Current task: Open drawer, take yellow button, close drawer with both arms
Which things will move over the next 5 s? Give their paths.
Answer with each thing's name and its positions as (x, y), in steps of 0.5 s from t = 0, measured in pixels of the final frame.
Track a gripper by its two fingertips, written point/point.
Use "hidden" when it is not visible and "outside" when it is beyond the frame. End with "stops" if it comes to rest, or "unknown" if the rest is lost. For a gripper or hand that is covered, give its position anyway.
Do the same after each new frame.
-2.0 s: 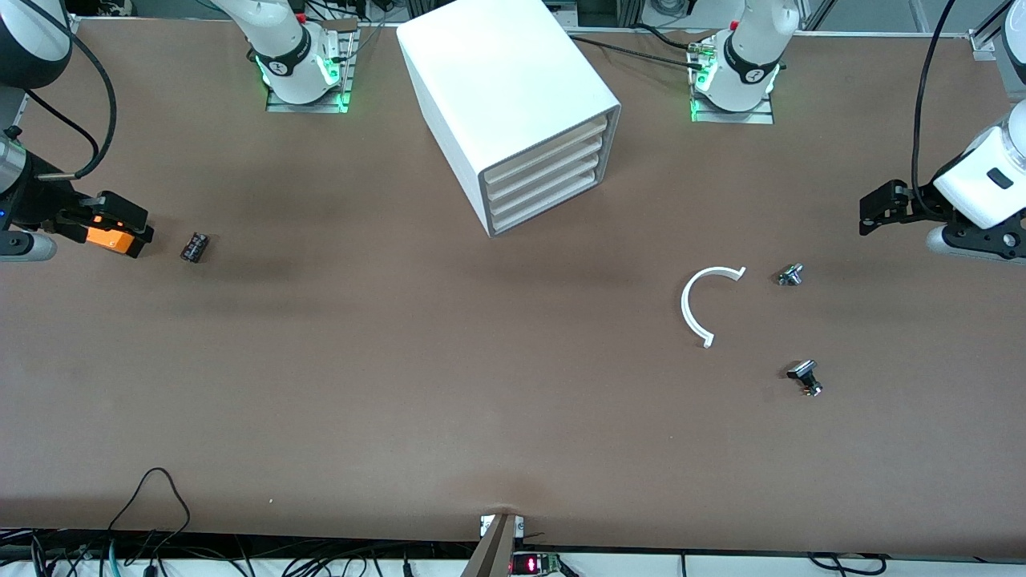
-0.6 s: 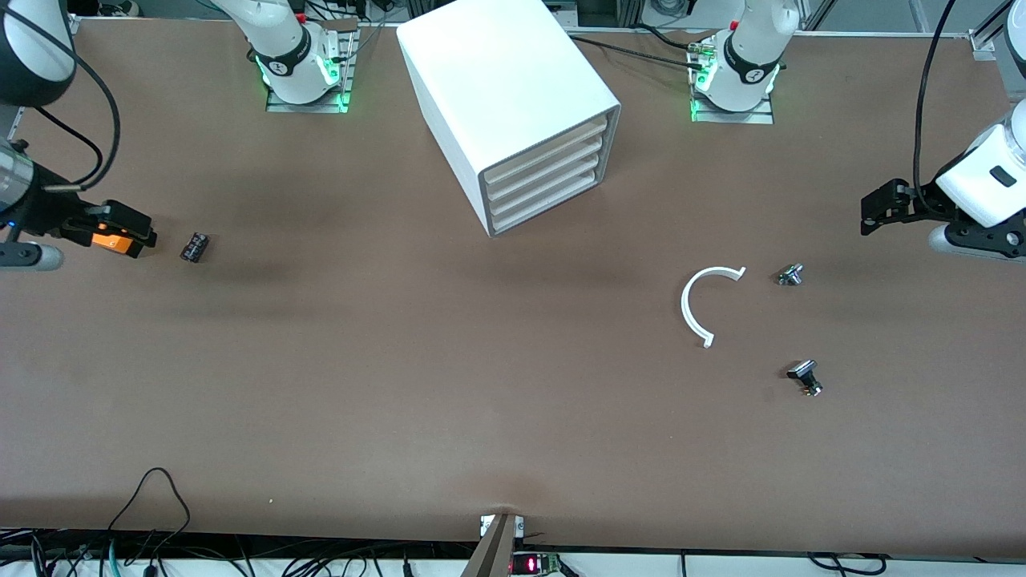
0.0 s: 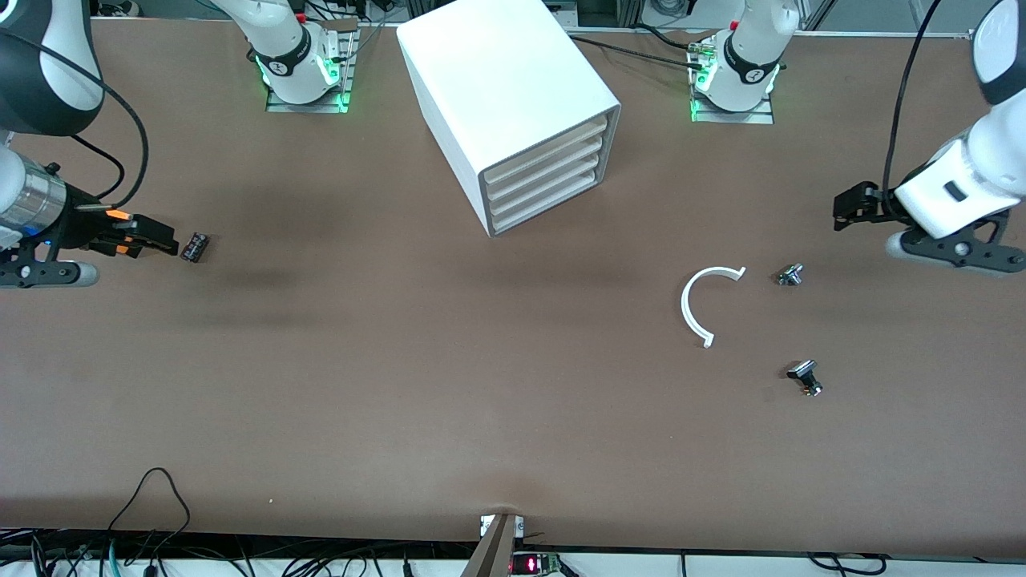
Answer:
white drawer: (519, 99) (519, 99) (519, 99) (519, 99) (519, 99) (519, 99) (536, 125) (571, 179) (580, 195) stops
robot's left gripper: (837, 225)/(902, 237) (770, 224)/(817, 237) (670, 193)/(697, 203) (600, 169)/(619, 183) (570, 141)/(587, 155) (562, 134)/(573, 144) (563, 136)/(567, 140) (619, 213)/(622, 216) (625, 231)/(634, 238) (679, 260)/(706, 282) (787, 279)/(824, 304)
robot's right gripper: (118, 250)/(174, 250) (147, 262)/(203, 251) (165, 266)/(222, 249) (172, 267)/(228, 247) (173, 268)/(229, 247) (182, 270)/(235, 244) (244, 269)/(288, 228) (339, 265)/(363, 212) (430, 274)/(437, 220) (518, 229)/(509, 180) (573, 241)/(559, 198)

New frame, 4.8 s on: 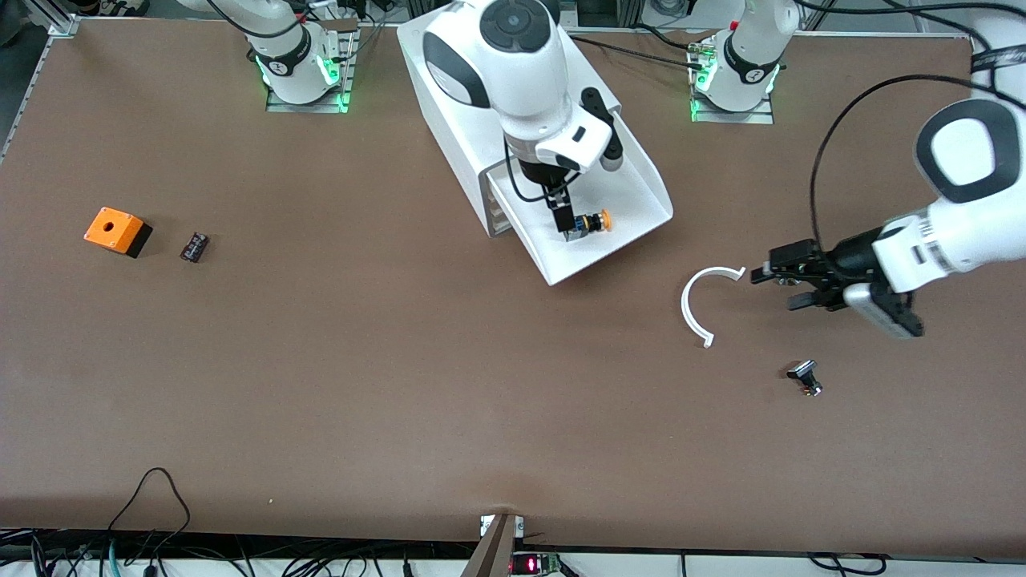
yellow push button: (587, 224) (587, 224) (587, 224) (588, 225) (593, 225) (599, 216) (561, 232) (462, 285) (375, 300) (315, 294) (257, 288)
robot's left gripper: (753, 280)/(787, 304) (849, 260)/(900, 288) (881, 249)/(947, 264) (874, 241)/(943, 245) (879, 241)/(948, 245) (879, 241)/(949, 245) (879, 241)/(948, 245) (872, 244)/(941, 248) (857, 237)/(921, 241) (833, 241)/(893, 244) (738, 277)/(789, 267)
robot's right gripper: (564, 230)/(550, 186) (576, 250)/(563, 207) (579, 251)/(567, 212) (577, 244)/(571, 223) (578, 240)/(574, 225) (585, 228)/(582, 212) (545, 242)/(549, 225) (444, 285)/(455, 269) (349, 291)/(365, 282) (261, 293)/(277, 289) (244, 275)/(259, 271)

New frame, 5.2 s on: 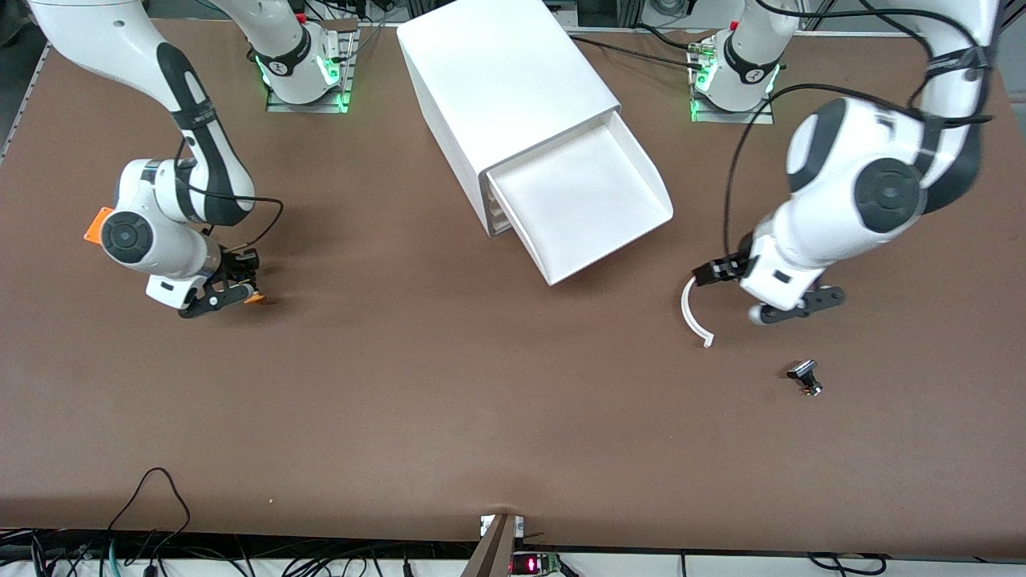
white drawer: (580, 196) (580, 195) (572, 186) (543, 142) (529, 121) (525, 111) (521, 102) stops
robot's left gripper: (700, 280)/(748, 267) (626, 271)/(667, 252) (600, 253)/(641, 235) (565, 216)/(606, 201) (541, 178)/(584, 169) (539, 175)/(582, 166) (539, 173)/(582, 164) (547, 183)/(590, 173) (612, 263)/(655, 247) (746, 269)/(802, 263) (840, 223)/(905, 225)
robot's right gripper: (234, 276)/(248, 271) (214, 287)/(238, 277) (201, 294)/(244, 278) (224, 296)/(271, 288) (165, 281)/(222, 275) (87, 243)/(147, 243) (69, 223)/(132, 224) (73, 211)/(134, 213) (73, 208)/(134, 209) (73, 212)/(133, 215) (75, 216)/(134, 222)

